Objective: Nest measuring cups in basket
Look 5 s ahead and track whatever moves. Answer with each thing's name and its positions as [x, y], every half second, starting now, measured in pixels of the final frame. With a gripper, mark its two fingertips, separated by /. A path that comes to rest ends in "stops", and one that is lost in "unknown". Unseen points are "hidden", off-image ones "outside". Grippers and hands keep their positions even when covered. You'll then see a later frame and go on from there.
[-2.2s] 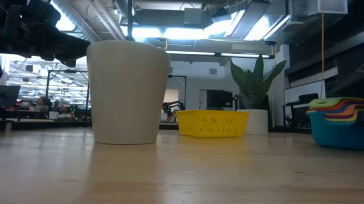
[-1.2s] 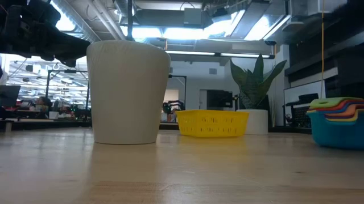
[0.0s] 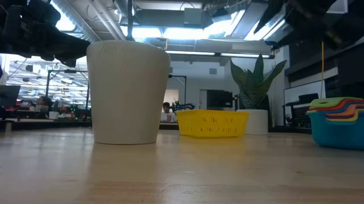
robot's right gripper: [255, 39]/[271, 56] [263, 76]/[286, 88] [273, 106]/[303, 115] [309, 109]/[349, 118] [273, 108]/[303, 120] [312, 126]/[352, 135] [316, 96]/[351, 105] outside outside outside outside

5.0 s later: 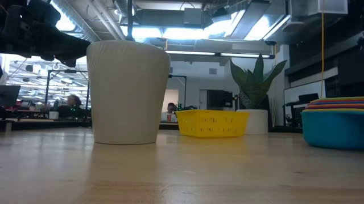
stack of colorful measuring cups: [338, 123] [338, 123] [338, 123] [338, 123] [338, 123] [337, 123] [336, 123] [336, 123] [334, 123] [332, 122] [326, 117]
robot's right gripper: outside outside outside outside outside [352, 108]/outside [337, 109]/[353, 145] [330, 111]/[348, 148] [333, 118]/[345, 141] [330, 121]/[344, 143] [320, 112]/[329, 131]

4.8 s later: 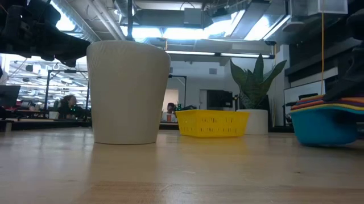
stack of colorful measuring cups: [328, 119] [323, 114] [318, 108] [293, 96] [268, 83] [243, 77] [225, 83] [214, 90] [213, 100] [213, 109] [213, 109]
robot's right gripper: [319, 112]/[329, 132] [321, 116]/[325, 126] [314, 110]/[318, 119] [293, 89]/[296, 98] [265, 83]/[268, 91] [231, 72]/[233, 79] [212, 77]/[214, 84] [209, 89]/[211, 95] [209, 101]/[211, 108] [209, 102]/[212, 112] [209, 103]/[213, 112]

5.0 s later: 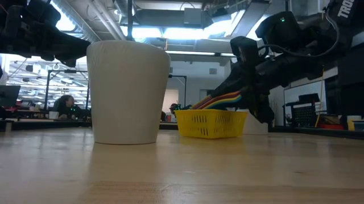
stack of colorful measuring cups: [213, 109] [212, 111] [214, 111] [209, 109] [208, 112] stops
robot's right gripper: [209, 103]/[213, 112] [209, 102]/[214, 116] [208, 100]/[216, 119] [205, 93]/[212, 113] [208, 92]/[214, 114] [220, 83]/[223, 110] [215, 66]/[214, 94] [212, 21]/[204, 39] [224, 6]/[222, 9] [269, 8]/[268, 10] [294, 11]/[292, 13]

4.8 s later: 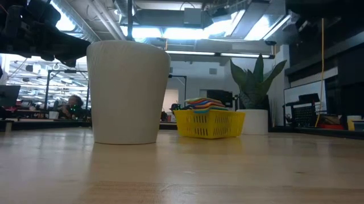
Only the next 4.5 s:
robot's right gripper: [288, 12]/[286, 14] [300, 14]/[298, 16] [305, 29]/[304, 31] [294, 42]/[293, 43] [291, 57]/[289, 58] stops

